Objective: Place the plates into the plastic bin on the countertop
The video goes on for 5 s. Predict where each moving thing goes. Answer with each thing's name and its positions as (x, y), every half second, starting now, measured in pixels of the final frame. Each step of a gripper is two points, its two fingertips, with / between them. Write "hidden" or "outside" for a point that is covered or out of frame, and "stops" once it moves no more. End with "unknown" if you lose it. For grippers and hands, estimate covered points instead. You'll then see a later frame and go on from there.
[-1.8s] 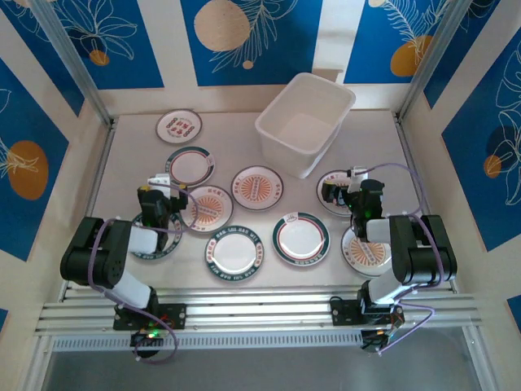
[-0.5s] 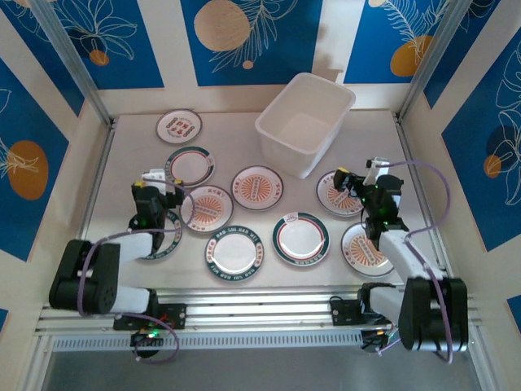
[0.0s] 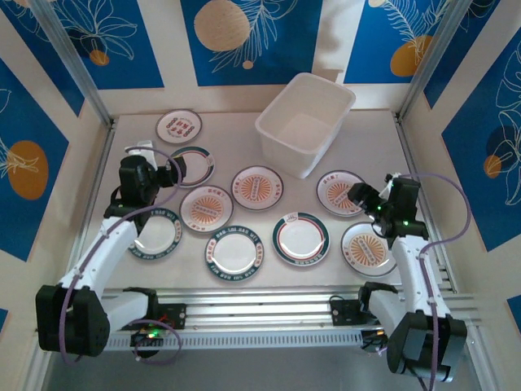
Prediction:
orange sunburst plate: (342, 193) (342, 193) (342, 193) (342, 193) (342, 193) (340, 192) (338, 191) (337, 190) (338, 190) (341, 189) (356, 183)
robot's left gripper: (148, 164)/(177, 159) (184, 151)/(210, 147) (208, 151)/(233, 149) (211, 154)/(237, 152) (212, 153)/(238, 152) (213, 151)/(239, 151) (220, 157)/(246, 156) (222, 154)/(247, 154) (222, 155)/(247, 155) (222, 155)/(248, 155) (229, 144)/(254, 144)
robot's right gripper: (354, 190)/(370, 202) (362, 206)/(371, 217) (367, 200)/(375, 210) (361, 200)/(369, 207) (360, 204)/(368, 211) (359, 206)/(366, 212) (356, 200)/(361, 205) (353, 200)/(359, 204) (356, 200)/(359, 202) (361, 197)/(363, 198) (376, 197)/(377, 197)

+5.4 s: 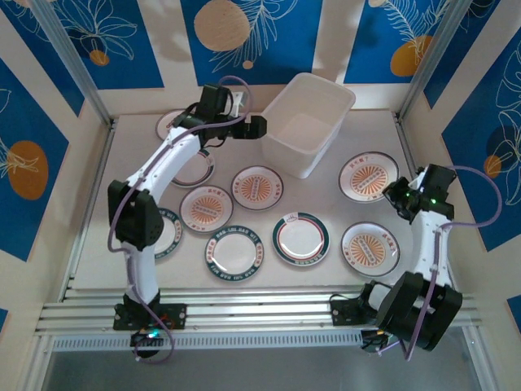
white plastic bin: (304, 125) (304, 125) (308, 125) (317, 126) (317, 126) (317, 126) (317, 127) (318, 130) (319, 132) stops
orange sunburst plate: (369, 178) (377, 160) (379, 147) (380, 141) (376, 140) (371, 139) (368, 139) (366, 142) (364, 145) stops
robot's left gripper: (240, 129)/(265, 129) (247, 120)/(271, 123) (266, 130)/(288, 134) (274, 149)/(296, 153) (267, 124)/(292, 129) (263, 129)/(288, 135) (269, 128)/(282, 130) (272, 135)/(283, 135) (276, 141)/(287, 140) (282, 155)/(292, 153) (279, 134)/(300, 134)
robot's right gripper: (388, 190)/(388, 191) (398, 174)/(399, 175) (398, 169)/(399, 169) (403, 161)/(403, 161) (398, 160)/(399, 160) (393, 158)/(393, 158) (388, 160)/(389, 161) (387, 164)/(387, 165) (388, 165)/(388, 165) (384, 167)/(384, 168) (384, 167)/(384, 168)

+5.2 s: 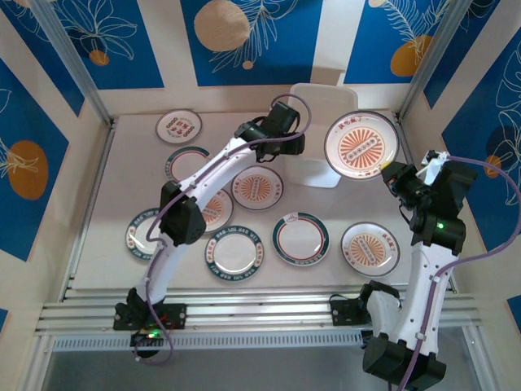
white plastic bin: (321, 134) (320, 134) (316, 143) (321, 149) (322, 151) (322, 151) (322, 151) (322, 151) (320, 147) stops
orange sunburst plate: (361, 145) (361, 145) (359, 144) (355, 140) (342, 131) (326, 123) (314, 130) (311, 143) (308, 144) (308, 149) (309, 151)
robot's left gripper: (278, 141)/(298, 142) (281, 152)/(294, 152) (283, 166)/(292, 163) (290, 178)/(300, 175) (273, 164)/(292, 163) (215, 143)/(233, 141) (198, 155)/(217, 152) (195, 159)/(213, 156) (193, 162)/(212, 159) (195, 166)/(214, 162) (197, 172)/(216, 169)
robot's right gripper: (384, 165)/(385, 166) (384, 165)/(384, 166) (382, 165)/(383, 165) (378, 161)/(378, 161) (359, 145)/(359, 146) (340, 135)/(341, 136) (327, 142)/(327, 142) (322, 152)/(322, 152) (315, 154)/(315, 155) (309, 152)/(314, 164) (316, 134)/(328, 154)

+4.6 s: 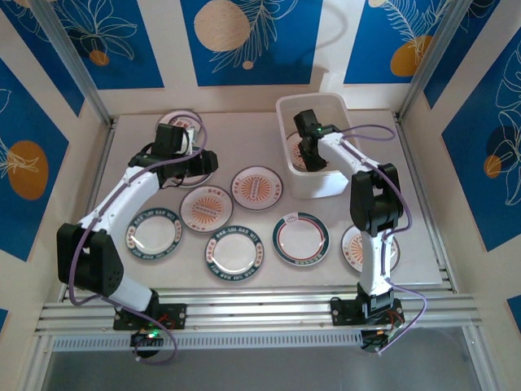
orange sunburst plate: (257, 188) (257, 188) (257, 188) (257, 188) (257, 188) (257, 188) (256, 186) (256, 183) (255, 181) (246, 165) (237, 148)
robot's left gripper: (195, 166)/(214, 163) (197, 173)/(216, 169) (210, 184)/(228, 182) (224, 180)/(241, 181) (229, 179)/(245, 181) (234, 183)/(246, 185) (235, 184)/(241, 185) (238, 182)/(241, 183) (235, 172)/(236, 172) (224, 165)/(224, 165) (208, 152)/(208, 152)
robot's right gripper: (309, 152)/(315, 165) (316, 131)/(329, 151) (321, 135)/(342, 147) (328, 161)/(346, 168) (337, 164)/(351, 169) (337, 169)/(349, 174) (340, 175)/(351, 180) (349, 183)/(359, 188) (351, 185)/(358, 191) (346, 189)/(352, 194) (319, 194)/(326, 199)

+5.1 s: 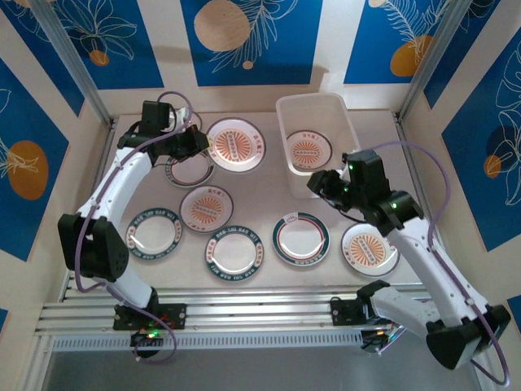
orange sunburst plate: (235, 145) (246, 135) (261, 138) (264, 137) (267, 136) (268, 136) (282, 131) (317, 119) (315, 137) (313, 144) (311, 148)
robot's left gripper: (210, 145)/(210, 145) (222, 137)/(222, 136) (234, 140)/(234, 139) (237, 138)/(238, 138) (239, 139)/(240, 139) (237, 141)/(240, 138) (228, 139)/(240, 130) (219, 142)/(233, 133) (209, 148)/(223, 138) (199, 153)/(213, 144) (190, 162)/(205, 152)
robot's right gripper: (310, 182)/(319, 188) (293, 142)/(302, 151) (289, 136)/(297, 143) (293, 141)/(301, 148) (292, 142)/(296, 145) (291, 143)/(292, 144) (308, 137)/(309, 138) (335, 132)/(336, 133) (329, 148)/(330, 149) (326, 152)/(327, 153) (319, 155)/(320, 158)

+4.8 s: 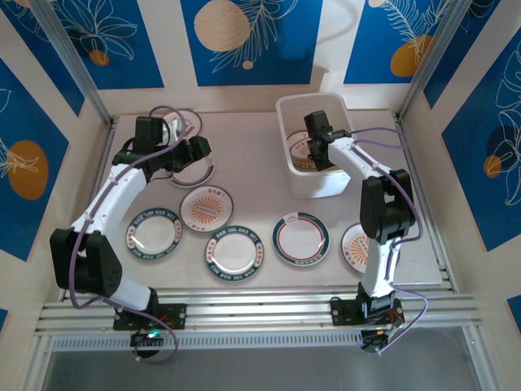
green-rimmed lettered plate: (234, 253) (234, 253) (234, 253) (234, 253) (234, 253) (234, 253) (234, 253) (235, 252) (235, 249) (236, 246) (236, 235)
robot's left gripper: (195, 158)/(210, 149) (189, 166)/(205, 156) (188, 174)/(204, 165) (184, 208)/(200, 199) (191, 229)/(206, 223) (200, 238)/(213, 234) (204, 247)/(217, 245) (206, 249)/(215, 247) (214, 247)/(216, 246) (213, 239)/(214, 239) (211, 229)/(212, 229)
robot's right gripper: (322, 155)/(322, 155) (317, 148)/(322, 161) (319, 129)/(330, 154) (323, 130)/(339, 153) (322, 166)/(337, 178) (312, 187)/(326, 195) (305, 190)/(317, 197) (306, 191)/(317, 198) (304, 193)/(316, 199) (302, 196)/(314, 202) (299, 197)/(312, 204)

